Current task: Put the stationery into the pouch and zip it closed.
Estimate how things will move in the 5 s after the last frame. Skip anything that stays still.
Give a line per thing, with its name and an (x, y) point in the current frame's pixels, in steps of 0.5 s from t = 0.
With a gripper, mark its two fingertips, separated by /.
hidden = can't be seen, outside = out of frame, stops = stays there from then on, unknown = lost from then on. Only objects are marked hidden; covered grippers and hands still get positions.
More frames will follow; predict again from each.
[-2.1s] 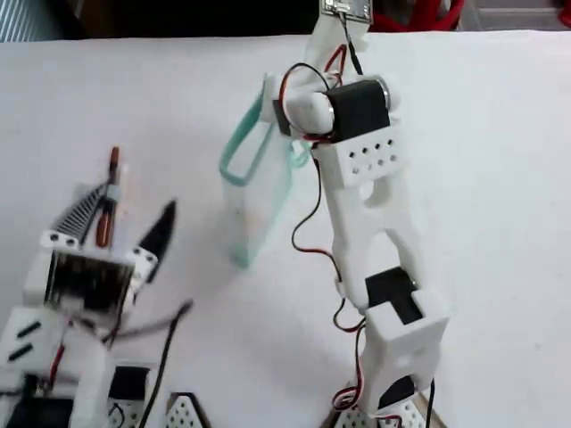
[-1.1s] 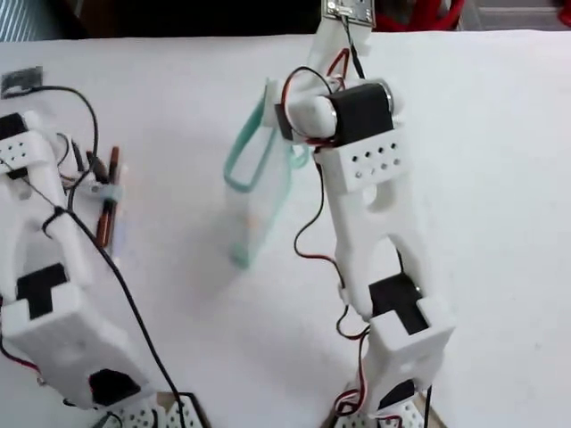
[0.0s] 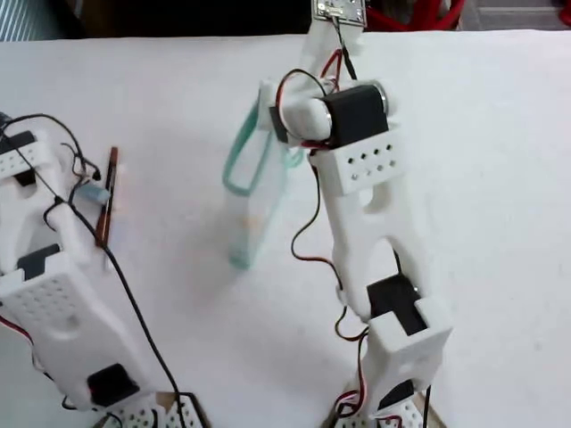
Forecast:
translucent pouch with teal zipper: (258, 179) (258, 179) (259, 179) (260, 178) (260, 178) (260, 178) (262, 178) (264, 179) (267, 180) (270, 181) (272, 182)
light blue eraser: (92, 193) (89, 201) (68, 150) (60, 82) (150, 106) (215, 108) (236, 99) (246, 102) (258, 115) (272, 135) (284, 152)
left gripper: (70, 178)/(93, 188) (75, 186)/(92, 192) (64, 145)/(81, 145) (63, 93)/(85, 88) (142, 117)/(168, 114) (206, 115)/(232, 116) (227, 104)/(253, 106) (233, 102)/(265, 104) (208, 106)/(245, 108) (142, 118)/(184, 117) (89, 130)/(134, 128)
right gripper: (271, 132)/(282, 136) (271, 132)/(282, 136) (274, 131)/(285, 135) (277, 130)/(288, 134) (277, 130)/(288, 134) (277, 130)/(288, 134) (279, 129)/(290, 132) (285, 127)/(295, 130) (288, 127)/(298, 130) (291, 127)/(302, 131) (293, 128)/(304, 131)

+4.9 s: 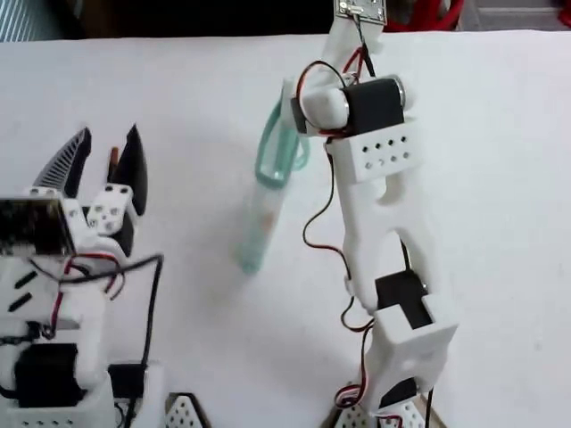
brown and black pen: (108, 197) (109, 197) (110, 197) (112, 197) (113, 197) (114, 197) (114, 197) (127, 123) (146, 49) (177, 62) (207, 75)
left gripper: (88, 127)/(135, 124) (90, 144)/(129, 143) (92, 161)/(124, 162) (94, 178)/(119, 181) (101, 176)/(120, 180) (106, 176)/(121, 179) (110, 177)/(123, 179) (118, 103)/(132, 104) (136, 46)/(156, 48) (167, 58)/(186, 60) (197, 70)/(215, 72)

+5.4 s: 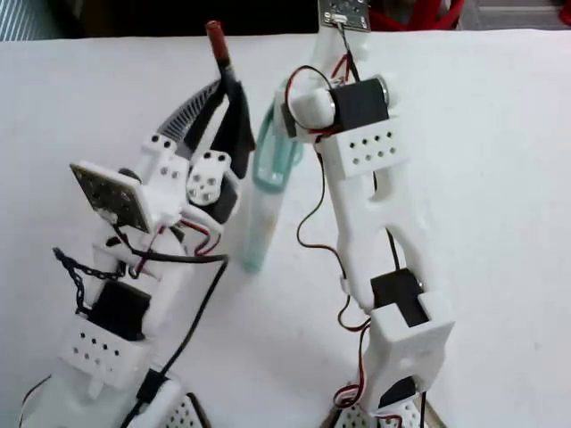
translucent pouch with teal zipper: (269, 183) (272, 182) (274, 181) (276, 181) (278, 179) (279, 178) (277, 174) (275, 169) stops
brown and black pen: (232, 86) (248, 94) (265, 103) (279, 127) (289, 173) (291, 181) (287, 182) (281, 184) hidden hidden hidden
left gripper: (222, 79)/(239, 82) (239, 88)/(256, 91) (256, 96)/(273, 101) (264, 103)/(286, 109) (259, 107)/(290, 115) (114, 100)/(154, 98) (84, 130)/(120, 124) (92, 169)/(121, 162) (92, 186)/(120, 179) (96, 192)/(125, 191) (105, 202)/(133, 205)
right gripper: (287, 131)/(298, 135) (287, 131)/(298, 135) (287, 131)/(298, 135) (288, 131)/(298, 134) (289, 130)/(300, 133) (291, 126)/(302, 130) (288, 125)/(299, 128) (284, 124)/(295, 126) (284, 121)/(295, 124) (282, 121)/(293, 124) (279, 122)/(290, 125)

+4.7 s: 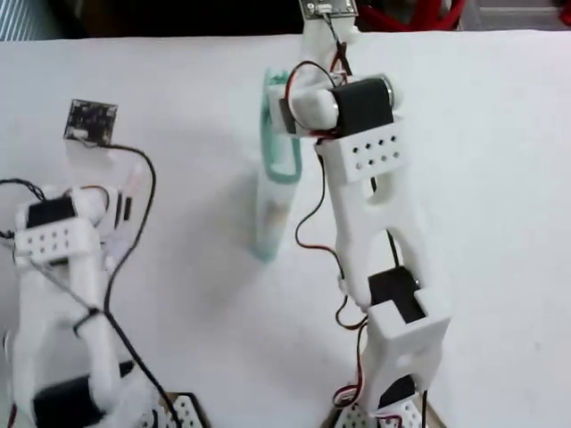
translucent pouch with teal zipper: (277, 167) (277, 167) (277, 167) (276, 167) (276, 167) (276, 167) (276, 166) (277, 162) (282, 157) (286, 153) (290, 152)
pastel pink and lilac pen: (122, 217) (122, 217) (122, 217) (122, 217) hidden hidden (196, 120) (234, 126) (258, 140) (282, 153) hidden
left gripper: (100, 196)/(129, 199) (108, 200)/(137, 205) (115, 195)/(142, 202) (115, 183)/(135, 188) (105, 164)/(121, 168) (132, 143)/(150, 145) (183, 113)/(209, 111) (214, 114)/(243, 115) (232, 122)/(265, 127) (251, 129)/(288, 140) (249, 155)/(295, 172)

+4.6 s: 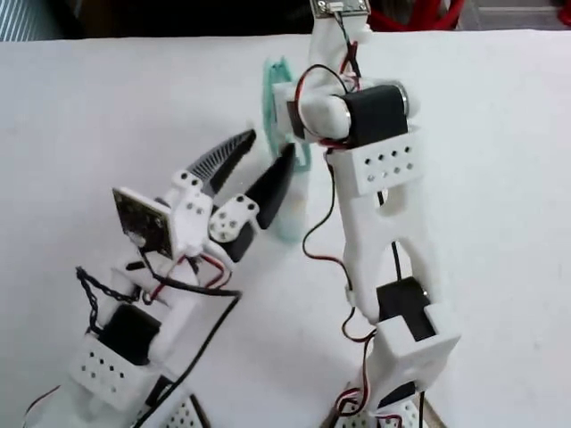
translucent pouch with teal zipper: (287, 152) (291, 152) (289, 154) (276, 158) (264, 162) (256, 165) (253, 169) (251, 171) (249, 171) (251, 171) (255, 168)
left gripper: (254, 130)/(293, 143) (248, 161)/(295, 179) (243, 180)/(295, 200) (239, 178)/(290, 198) (234, 177)/(284, 195) (229, 177)/(278, 194) (221, 179)/(269, 195) (216, 182)/(261, 194) (218, 184)/(255, 192) (223, 187)/(255, 194) (225, 179)/(256, 185)
right gripper: (288, 118)/(299, 120) (292, 117)/(303, 120) (289, 120)/(300, 122) (276, 127)/(287, 129) (263, 135)/(274, 137) (259, 141)/(269, 143) (267, 145)/(278, 148) (270, 148)/(281, 152) (267, 149)/(277, 153) (271, 147)/(284, 150) (294, 130)/(319, 129)

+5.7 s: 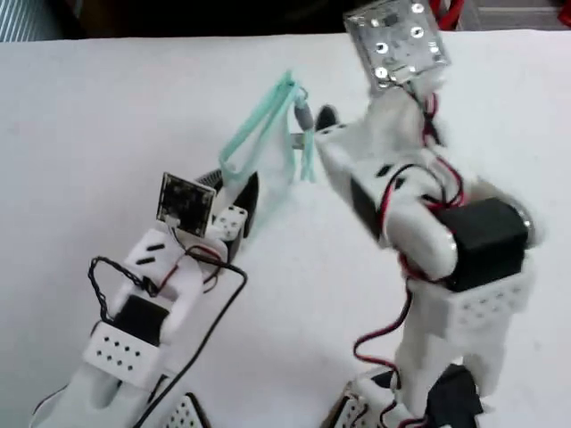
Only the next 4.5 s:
right gripper: (327, 106)/(369, 100) (354, 135)/(389, 122) (309, 133)/(340, 121) (292, 108)/(318, 100) (291, 97)/(309, 91) (290, 90)/(302, 86) (296, 80)/(304, 77) (293, 84)/(301, 80) (265, 121)/(274, 116) (237, 158)/(247, 152)

